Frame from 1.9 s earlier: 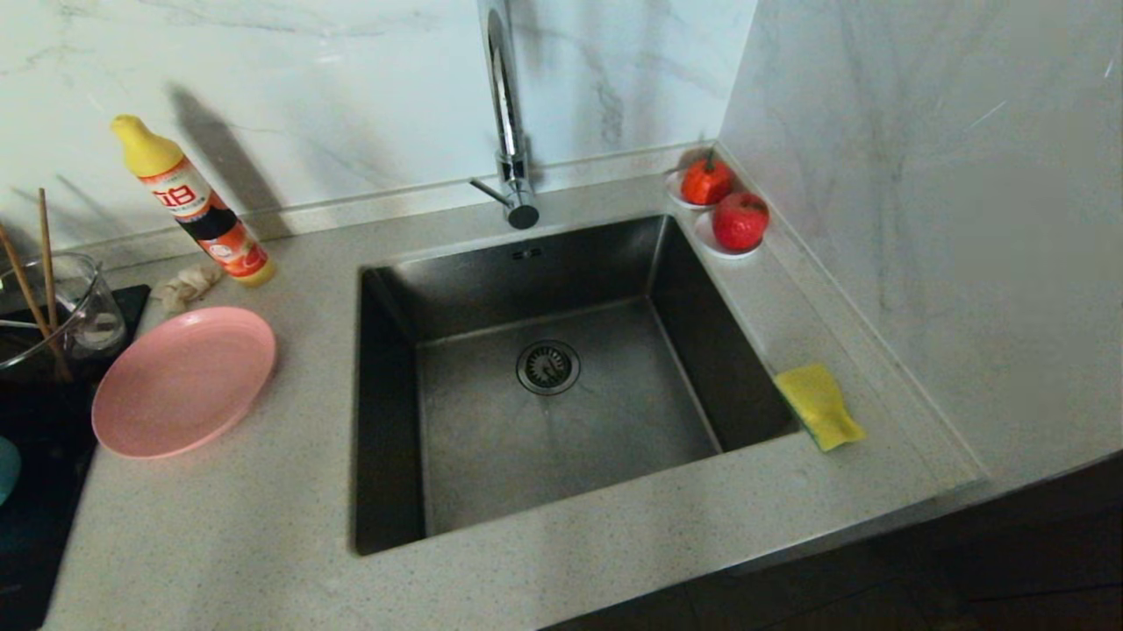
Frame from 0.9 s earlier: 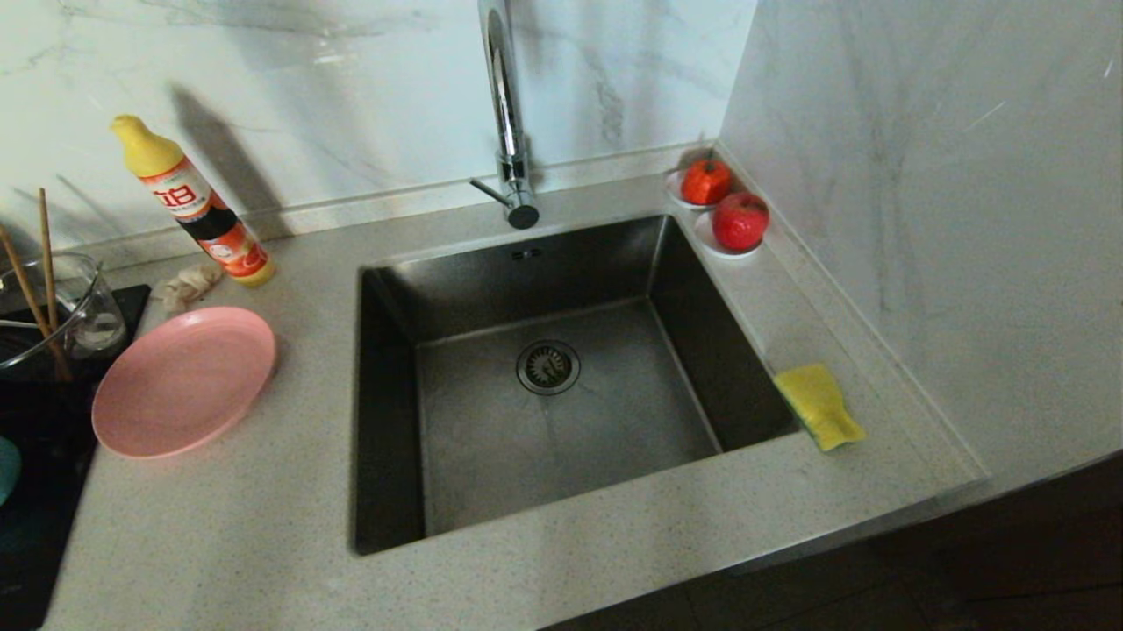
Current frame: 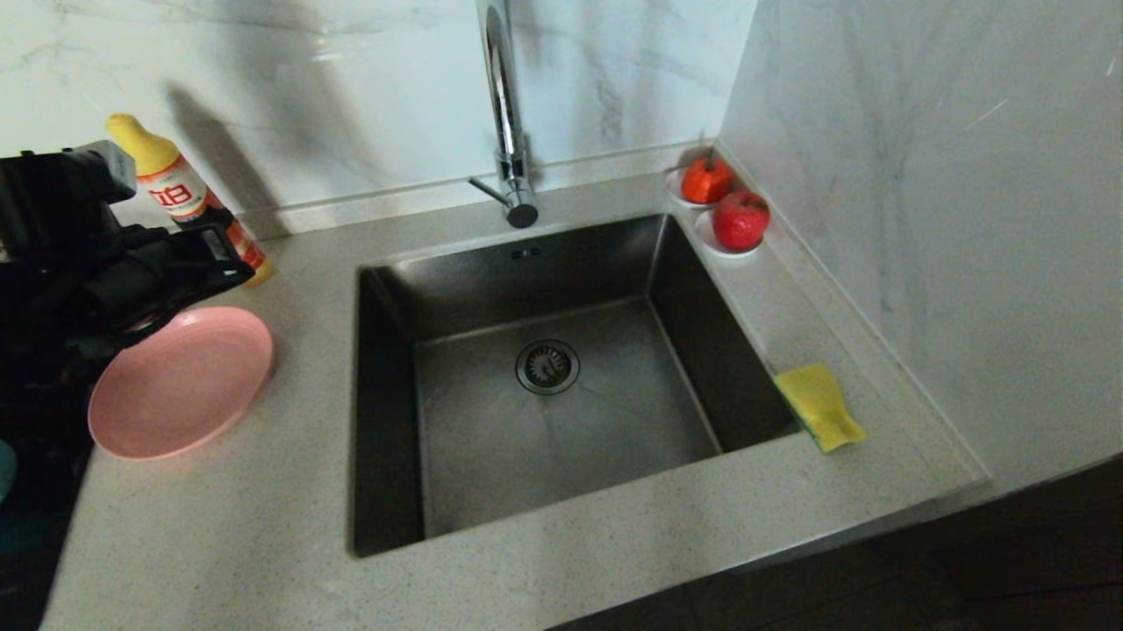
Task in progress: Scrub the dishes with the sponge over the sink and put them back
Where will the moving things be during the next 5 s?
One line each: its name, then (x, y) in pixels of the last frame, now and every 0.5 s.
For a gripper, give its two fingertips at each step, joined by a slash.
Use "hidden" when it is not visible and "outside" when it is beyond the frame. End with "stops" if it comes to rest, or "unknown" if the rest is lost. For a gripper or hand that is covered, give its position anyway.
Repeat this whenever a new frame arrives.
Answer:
yellow and orange dish soap bottle: (195, 205) (195, 205) (195, 205) (195, 205) (198, 200) (204, 192) (210, 184) (218, 183) (208, 175) (164, 124) (120, 71)
robot's left gripper: (217, 248)/(219, 247) (199, 244)/(247, 230) (184, 243)/(254, 217) (181, 233)/(255, 202) (195, 227)/(267, 196) (208, 215)/(280, 187) (215, 215)/(286, 190) (223, 206)/(273, 190) (225, 205)/(260, 194) (189, 163)/(227, 150) (111, 88)/(160, 73)

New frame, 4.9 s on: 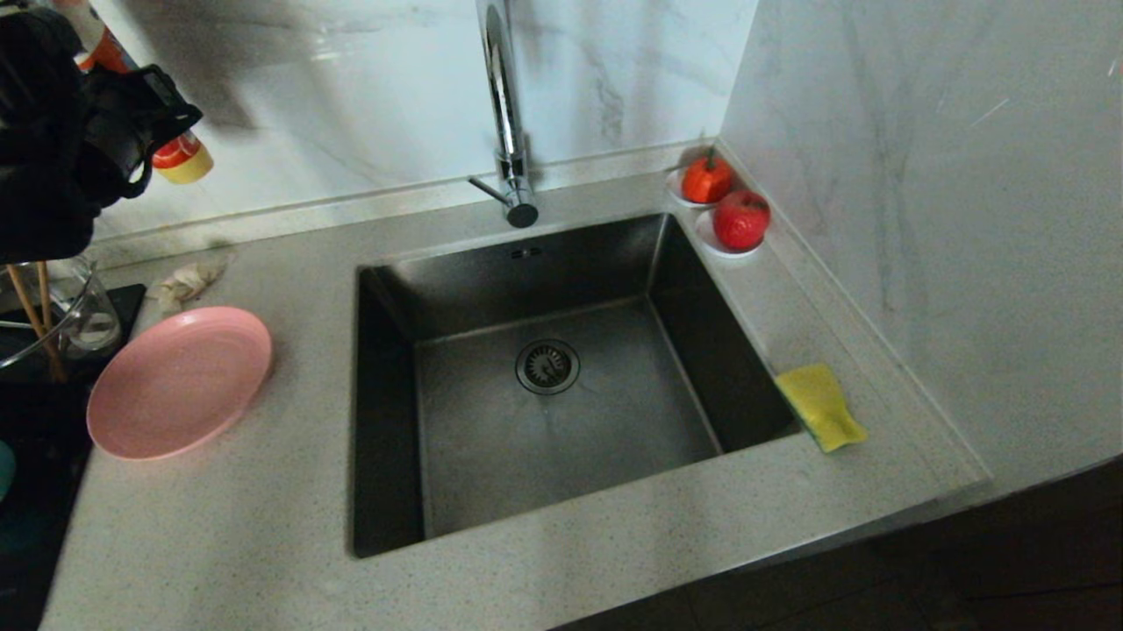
yellow and orange dish soap bottle: (126, 79) (78, 26) (67, 14) (132, 30) (346, 77) (538, 116) (692, 167) (800, 270) (814, 370) (796, 440) (768, 482)
robot's left gripper: (121, 97)/(168, 82) outside outside outside outside (592, 61)/(667, 110) (671, 201)/(729, 261) (722, 300)/(764, 362) (742, 376)/(772, 437) (730, 429)/(749, 489) (721, 453)/(729, 512)

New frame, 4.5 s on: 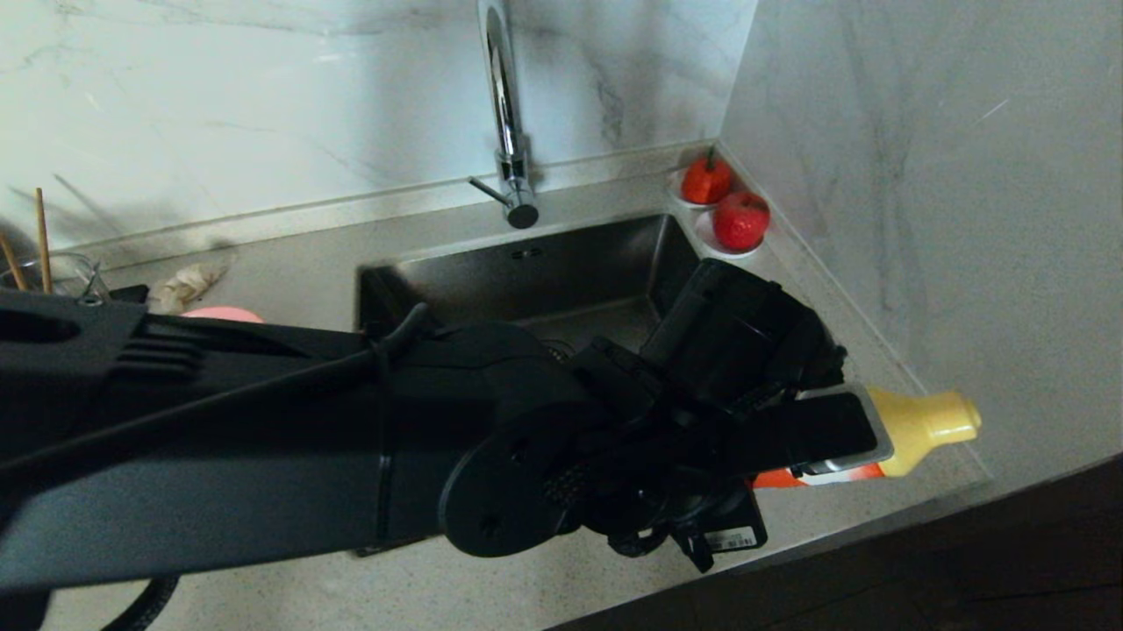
yellow and orange dish soap bottle: (795, 445) (766, 485) (737, 524) (723, 524) (716, 515) (729, 492) (738, 472) (737, 466) (734, 464) (726, 463) (724, 455)
robot's left gripper: (729, 430)/(747, 490) (719, 456)/(727, 516) (698, 480)/(700, 537) (683, 470)/(683, 524) (689, 448)/(691, 498) (694, 442)/(696, 489) (677, 433)/(678, 479) (671, 432)/(670, 477) (667, 435)/(664, 479) (658, 432)/(655, 474) (667, 423)/(664, 464)

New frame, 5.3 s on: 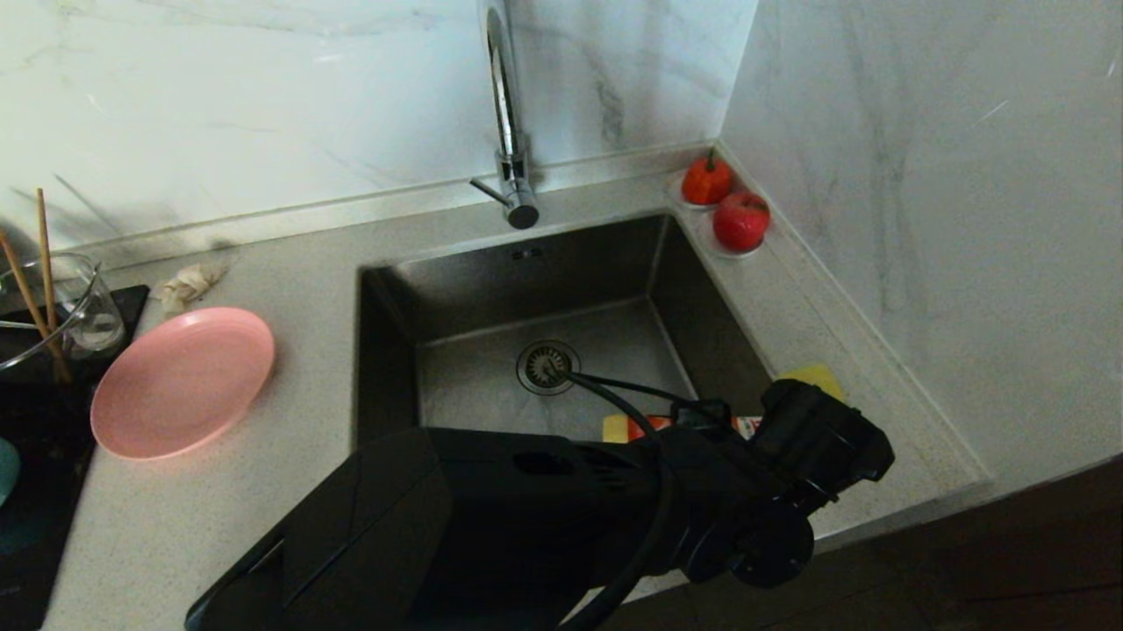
yellow and orange dish soap bottle: (739, 443) (715, 422) (698, 407) (699, 407) (702, 410) (705, 410) (707, 404) (707, 397) (708, 395) (713, 386) (699, 341)
robot's left gripper: (682, 410)/(683, 450) (653, 389)/(656, 427) (661, 375)/(667, 413) (656, 378)/(659, 415) (658, 382)/(660, 420) (663, 382)/(663, 421) (669, 374)/(670, 412) (668, 371)/(668, 408) (669, 372)/(668, 409) (673, 362)/(676, 400) (676, 331)/(694, 368)

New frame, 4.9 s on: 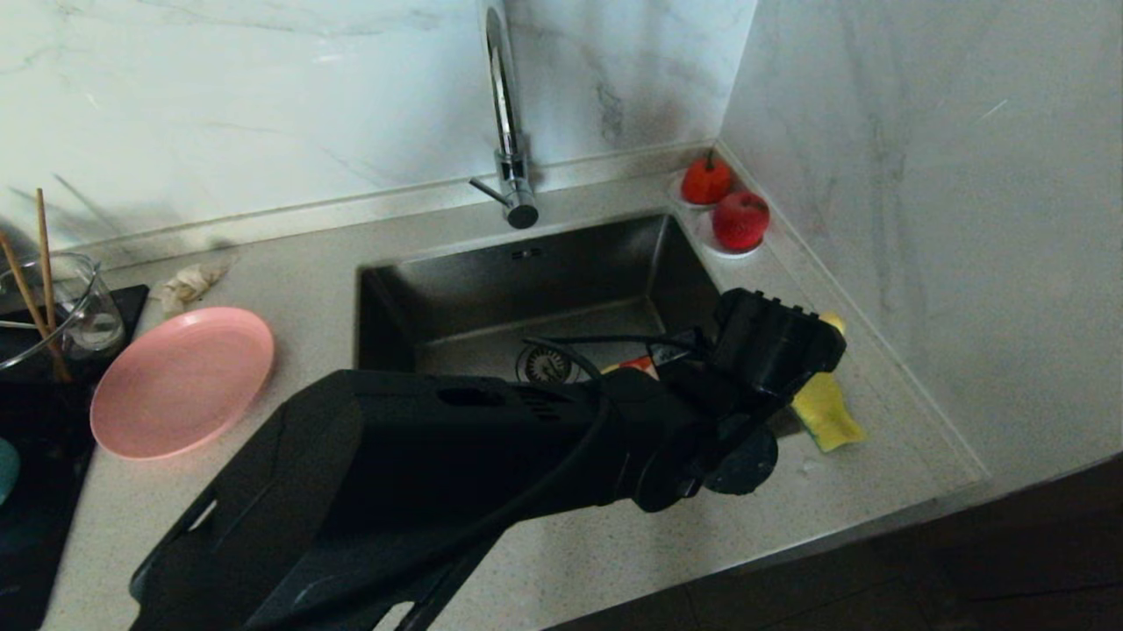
yellow and orange dish soap bottle: (716, 363) (588, 197) (438, 102) (256, 111) (73, 120) (68, 148) (127, 183) (158, 198) (167, 204) (172, 210) (167, 214)
robot's left gripper: (675, 339)/(690, 376) (648, 245)/(689, 278) (347, 35)/(410, 36) (26, 43)/(96, 34) outside/(44, 81) (85, 174)/(137, 160) (138, 212)/(182, 198) (166, 224)/(206, 211) (175, 225)/(213, 212) (180, 234)/(218, 220) (171, 243)/(225, 222)

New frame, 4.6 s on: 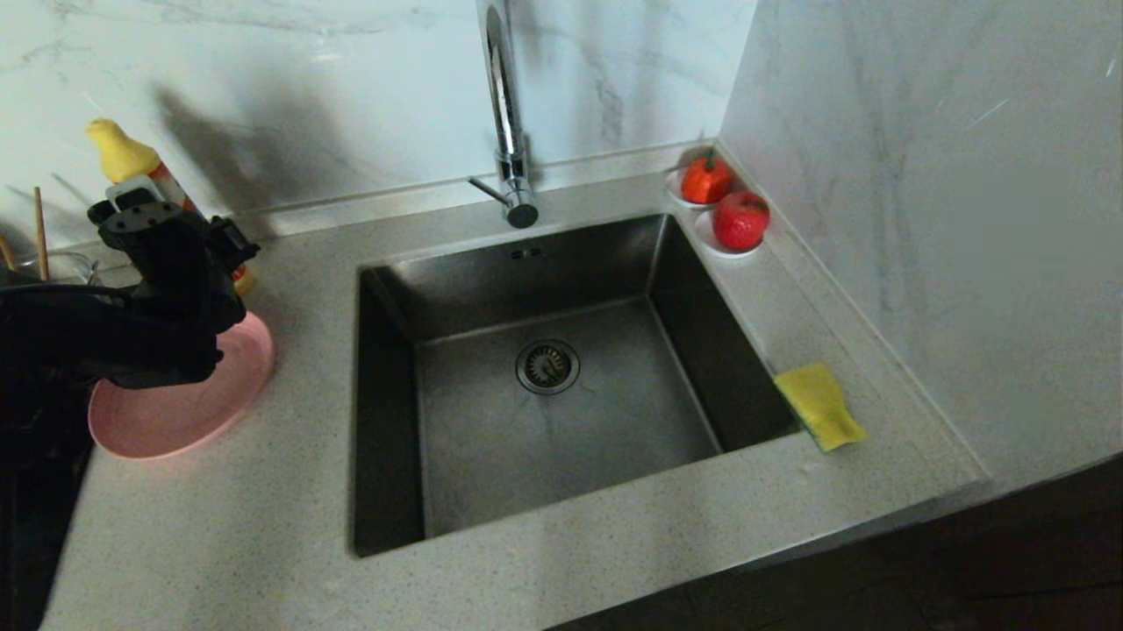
robot's left gripper: (179, 235)/(217, 221) (167, 243)/(225, 220) (113, 191)/(194, 160) (22, 21)/(84, 3) outside outside outside stops

